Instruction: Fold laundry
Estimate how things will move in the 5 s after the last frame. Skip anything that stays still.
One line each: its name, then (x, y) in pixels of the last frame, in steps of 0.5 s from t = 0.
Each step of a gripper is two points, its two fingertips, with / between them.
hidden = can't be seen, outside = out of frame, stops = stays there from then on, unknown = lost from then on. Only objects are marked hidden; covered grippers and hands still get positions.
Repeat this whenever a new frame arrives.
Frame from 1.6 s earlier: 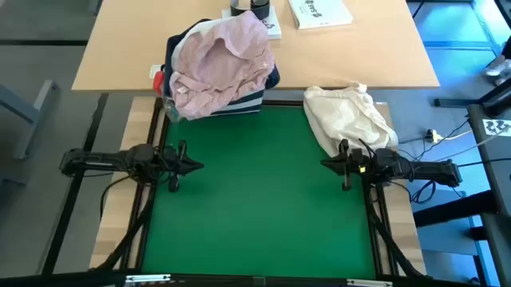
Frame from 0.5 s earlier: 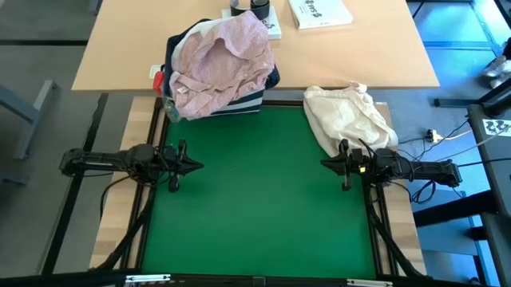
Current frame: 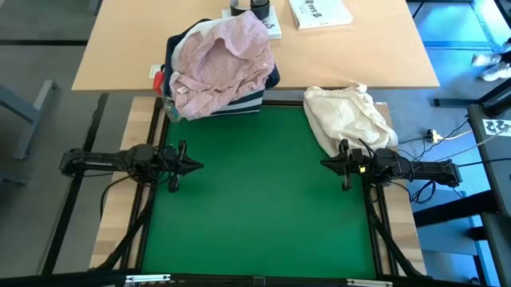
robot's left gripper: (204, 167)/(204, 167) (204, 167)/(204, 167) (204, 167)/(204, 167) (204, 167)/(204, 167) (204, 167)/(204, 167) (204, 167)/(204, 167) (184, 123)/(184, 123) (167, 105)/(167, 105) (157, 99)/(157, 99) (159, 100)/(159, 100) (167, 105)/(167, 105)
robot's right gripper: (320, 163)/(320, 162) (320, 163)/(320, 162) (320, 163)/(320, 162) (320, 163)/(320, 162) (320, 163)/(320, 162) (322, 158)/(322, 157) (340, 125)/(340, 125) (327, 114)/(328, 113) (279, 80)/(280, 78) (234, 85)/(238, 75) (225, 100)/(228, 89)

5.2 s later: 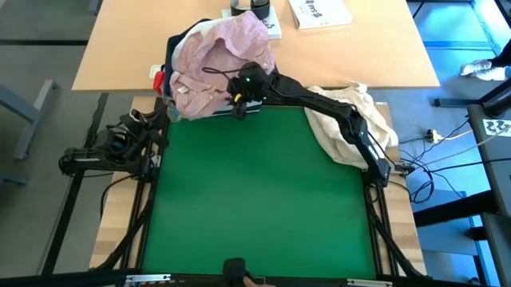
pink button-up shirt: (222, 65) (224, 62) (242, 66) (270, 75) (279, 81) (282, 87) (285, 92) (295, 96) (303, 117) (310, 143) (327, 143)
robot's left gripper: (168, 106)/(168, 106) (168, 106)/(169, 106) (182, 98)/(188, 105) (220, 84)/(227, 93) (249, 83)/(254, 93) (254, 96)/(255, 104) (252, 94)/(252, 95) (215, 59)/(215, 59) (212, 65)/(212, 66) (232, 83)/(232, 84) (269, 105)/(269, 105)
robot's right gripper: (227, 97)/(228, 90) (234, 64)/(234, 64) (268, 35)/(268, 34) (305, 29)/(306, 28) (309, 46)/(309, 46) (308, 51)/(308, 50) (322, 53)/(322, 52) (368, 61)/(368, 60) (419, 73)/(417, 72) (387, 88)/(386, 87) (400, 95)/(400, 94)

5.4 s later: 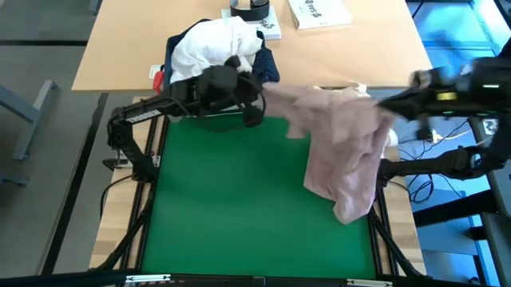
pink button-up shirt: (340, 142) (310, 167) (285, 174) (276, 175) (275, 175) (275, 175) (275, 175) (272, 179) (267, 184) (267, 188) (266, 214)
robot's left gripper: (265, 86)/(265, 86) (222, 120)/(222, 120) (199, 133)/(200, 135) (208, 164)/(211, 173) (221, 202)/(225, 209) (230, 200)/(234, 206) (227, 204)/(227, 204) (223, 206)/(223, 206) (209, 188)/(209, 188) (204, 203)/(204, 203) (193, 229)/(192, 231)
robot's right gripper: (368, 105)/(368, 104) (288, 156)/(288, 155) (254, 183)/(254, 182) (258, 174)/(259, 165) (283, 173)/(284, 162) (285, 185)/(286, 175) (286, 212)/(285, 201) (281, 211)/(281, 210) (300, 205)/(300, 205) (311, 226)/(311, 225) (315, 249)/(316, 246)

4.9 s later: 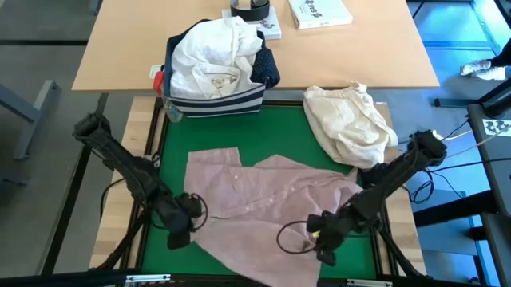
pink button-up shirt: (267, 214) (262, 216) (262, 216) (259, 211) (256, 207) (256, 206) (256, 205) (255, 204) (255, 203) (255, 203) (248, 197)
robot's left gripper: (194, 230)/(194, 231) (210, 185)/(212, 192) (216, 159)/(220, 162) (208, 143)/(210, 145) (209, 133)/(212, 135) (216, 143)/(218, 146) (219, 140)/(222, 142) (223, 131)/(226, 133) (226, 169)/(226, 172) (219, 239)/(219, 243) (194, 243)/(195, 247)
robot's right gripper: (314, 249)/(314, 247) (288, 223)/(290, 215) (283, 198)/(288, 192) (283, 204)/(288, 198) (284, 207)/(289, 201) (261, 210)/(264, 203) (265, 224)/(269, 218) (266, 224)/(270, 217) (281, 211)/(283, 202) (303, 218)/(305, 210) (309, 216)/(310, 208)

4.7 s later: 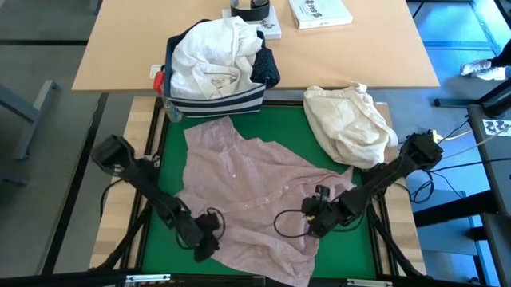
pink button-up shirt: (255, 203) (243, 192) (240, 190) (239, 191) (237, 193) (235, 196) stops
robot's left gripper: (218, 246)/(218, 249) (180, 220)/(182, 223) (214, 232)/(215, 236) (204, 265)/(205, 268) (181, 265)/(182, 269) (206, 209)/(207, 213) (205, 190)/(207, 193) (211, 193)/(212, 196) (213, 187)/(214, 190) (214, 181)/(216, 184) (209, 182)/(211, 185)
robot's right gripper: (304, 216)/(306, 208) (303, 207)/(305, 199) (293, 199)/(296, 191) (299, 198)/(301, 190) (298, 205)/(300, 196) (325, 183)/(329, 175) (318, 172)/(325, 165) (285, 197)/(288, 191) (298, 174)/(302, 167) (286, 179)/(288, 173) (303, 149)/(303, 149)

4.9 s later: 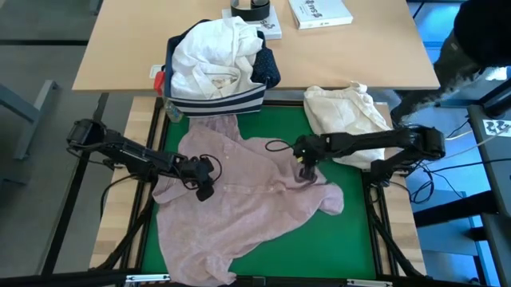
pink button-up shirt: (233, 197) (234, 195) (236, 192) (236, 191) (236, 191) (241, 196) (243, 198) (243, 199) (244, 200) (240, 202) (237, 200)
robot's left gripper: (210, 182)/(211, 185) (210, 182)/(211, 185) (217, 179)/(218, 183) (214, 181)/(215, 185) (215, 181)/(216, 184) (208, 176)/(210, 179) (209, 176)/(211, 179) (217, 189)/(217, 193) (202, 207)/(203, 210) stops
robot's right gripper: (301, 158)/(301, 158) (311, 129)/(311, 129) (309, 163)/(312, 155) (331, 211)/(331, 201) (326, 204)/(328, 197) (346, 228)/(346, 227) (357, 238)/(357, 233) (317, 191)/(320, 181) (328, 177)/(334, 170) (293, 184)/(296, 179) (293, 185)/(295, 181)

